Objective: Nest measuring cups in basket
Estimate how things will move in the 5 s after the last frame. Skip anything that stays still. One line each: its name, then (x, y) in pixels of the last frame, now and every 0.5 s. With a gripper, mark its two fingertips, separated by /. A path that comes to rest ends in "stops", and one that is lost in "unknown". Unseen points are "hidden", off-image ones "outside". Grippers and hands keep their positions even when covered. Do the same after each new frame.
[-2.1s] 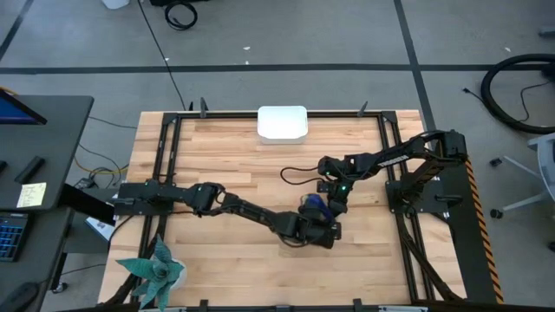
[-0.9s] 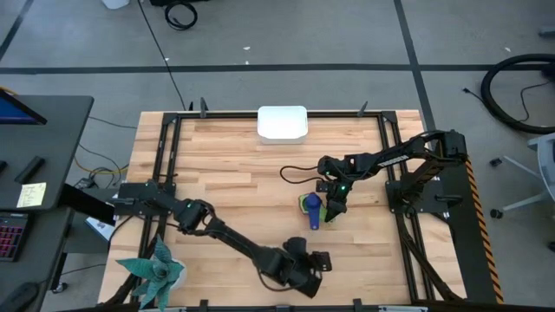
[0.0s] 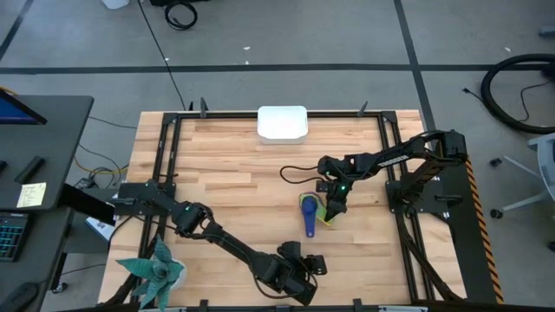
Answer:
blue measuring cup: (310, 214) (278, 256) (278, 256) (278, 256) hidden (278, 256) hidden hidden hidden (278, 256) (278, 256)
robot's left gripper: (312, 259)/(320, 258) (313, 259)/(320, 258) (313, 260)/(321, 259) (313, 259)/(321, 258) (301, 245)/(309, 246) (295, 261)/(303, 266) (299, 251)/(305, 258) (296, 253)/(300, 262) (297, 247)/(301, 256) (296, 243)/(299, 251) (293, 255)/(295, 260)
robot's right gripper: (325, 222)/(325, 219) (327, 223)/(326, 221) (327, 221)/(325, 219) (326, 208)/(325, 208) (331, 192)/(328, 192) (330, 190)/(326, 189) (331, 196)/(327, 195) stops

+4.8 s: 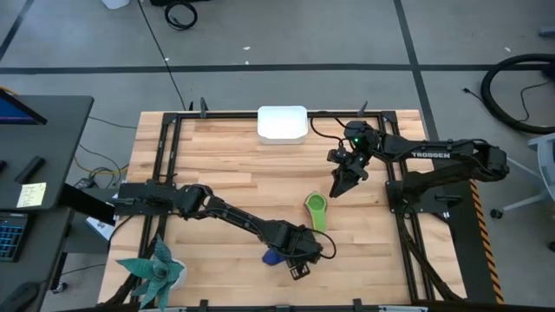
robot's left gripper: (294, 251)/(297, 258) (292, 262)/(293, 262) (298, 252)/(301, 257) (298, 249)/(302, 260) (297, 249)/(299, 261) (294, 246)/(297, 258) (297, 246)/(302, 257) (299, 245)/(304, 255) stops

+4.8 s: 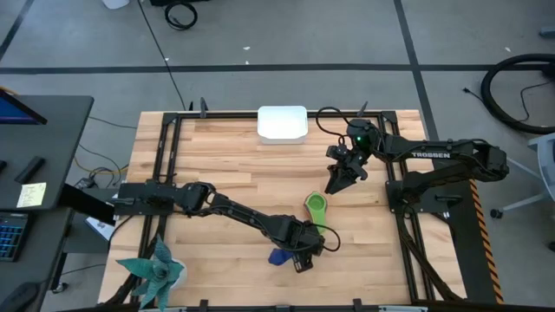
blue measuring cup: (283, 254) (283, 254) (283, 254) (283, 254) (283, 254) (283, 254) (283, 254) (283, 255) (279, 251) (277, 245) (289, 221)
robot's left gripper: (299, 244)/(303, 255) (300, 241)/(305, 252) (301, 241)/(305, 252) (303, 241)/(308, 252) (302, 241)/(307, 251) (300, 241)/(305, 252) (298, 242)/(303, 252) (297, 244)/(301, 250) (298, 244)/(302, 250) (293, 232)/(297, 239) (299, 205)/(304, 210)

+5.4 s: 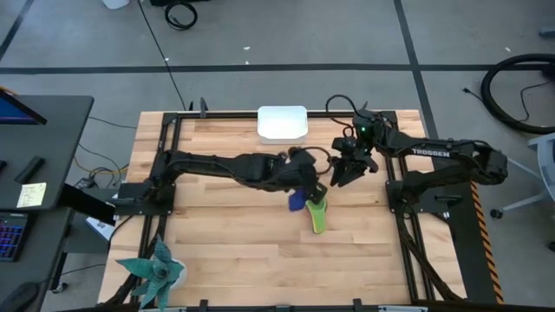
blue measuring cup: (301, 197) (312, 188) hidden hidden hidden hidden hidden (329, 162) stops
robot's left gripper: (311, 175)/(317, 180) (321, 159)/(328, 164) (316, 160)/(324, 164) (316, 164)/(324, 168) (321, 166)/(329, 170) (323, 162)/(330, 166) (326, 143)/(333, 148) (331, 141)/(338, 146) (333, 143)/(340, 149) (331, 145)/(342, 156) (304, 140)/(317, 150)
robot's right gripper: (339, 187)/(331, 186) (344, 168)/(336, 168) (343, 152)/(337, 152) (343, 146)/(336, 144) (337, 145)/(331, 143) (337, 161)/(330, 160) (331, 171)/(324, 166) (323, 169)/(318, 163) (321, 167)/(319, 165) stops

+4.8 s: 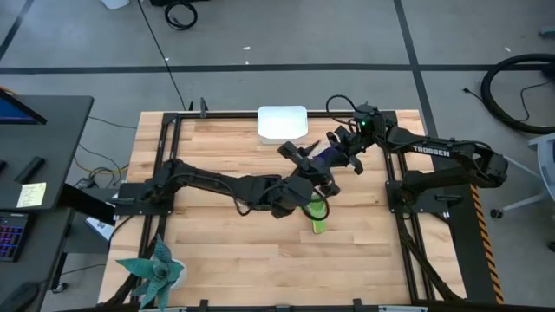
blue measuring cup: (327, 159) (323, 170) (323, 192) (322, 201) (320, 208) (319, 209) (317, 209) (312, 203) (310, 203) (311, 205) (313, 211)
robot's left gripper: (322, 142)/(333, 153) (295, 152)/(308, 162) (291, 157)/(304, 168) (290, 154)/(304, 164) stops
robot's right gripper: (321, 167)/(319, 165) (315, 175)/(314, 173) (318, 193)/(317, 191) (322, 204)/(321, 202) (318, 208)/(317, 206) (317, 212)/(315, 211) (316, 210)/(314, 208) (314, 203)/(309, 197) (318, 208)/(314, 204) (319, 209)/(317, 208) (326, 218)/(325, 217)

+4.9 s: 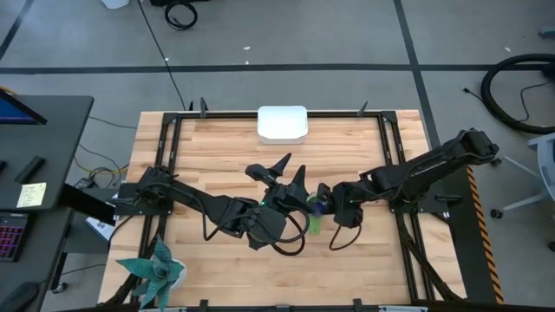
robot's left gripper: (290, 152)/(304, 163) (290, 152)/(304, 163) (290, 152)/(304, 162) (290, 152)/(304, 162) (290, 152)/(304, 162) (290, 152)/(304, 162) (290, 152)/(304, 163) (290, 153)/(304, 164) (286, 152)/(295, 164) (280, 153)/(288, 163) (287, 173)/(292, 184)
robot's right gripper: (322, 213)/(321, 212) (327, 219)/(325, 218) (323, 212)/(322, 211) (321, 208)/(320, 208) (324, 209)/(322, 208) (322, 210)/(320, 209) (324, 212)/(319, 209) (324, 207)/(321, 203) (330, 199)/(329, 194) (327, 216)/(328, 213) (332, 229)/(333, 226)

